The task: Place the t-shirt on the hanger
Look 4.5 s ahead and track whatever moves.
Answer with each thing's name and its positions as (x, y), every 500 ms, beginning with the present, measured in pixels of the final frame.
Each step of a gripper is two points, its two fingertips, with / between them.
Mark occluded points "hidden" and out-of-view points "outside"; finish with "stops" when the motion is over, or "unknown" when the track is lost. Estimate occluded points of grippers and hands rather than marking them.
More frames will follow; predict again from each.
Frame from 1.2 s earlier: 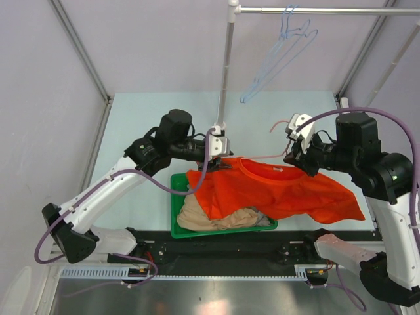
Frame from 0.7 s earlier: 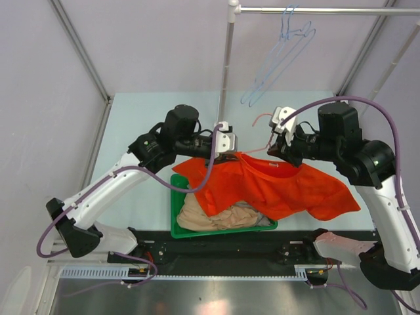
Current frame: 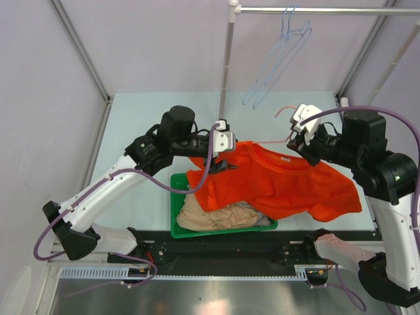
orange t-shirt: (272, 183) (288, 178) (312, 144) (336, 102) (335, 92) (331, 93) (337, 94) (338, 96) (340, 96) (342, 96)
pink hanger: (281, 150) (312, 142) (351, 100) (380, 55) (373, 45) (365, 45) (374, 47) stops
robot's left gripper: (238, 142)/(239, 167) (227, 135)/(231, 167) (226, 148)/(230, 177) (223, 146)/(227, 175) (219, 147)/(224, 175) (215, 146)/(221, 175) (210, 146)/(216, 172) (195, 140)/(205, 160) (177, 131)/(191, 143) (153, 151)/(171, 156)
robot's right gripper: (289, 143)/(289, 143) (322, 154)/(322, 154) (358, 101)/(358, 101) (395, 53)/(395, 53) (384, 40)/(384, 40) (371, 43)/(371, 43) (384, 46)/(387, 45) (373, 52)/(408, 39) (358, 58)/(396, 43) (273, 158)/(290, 145)

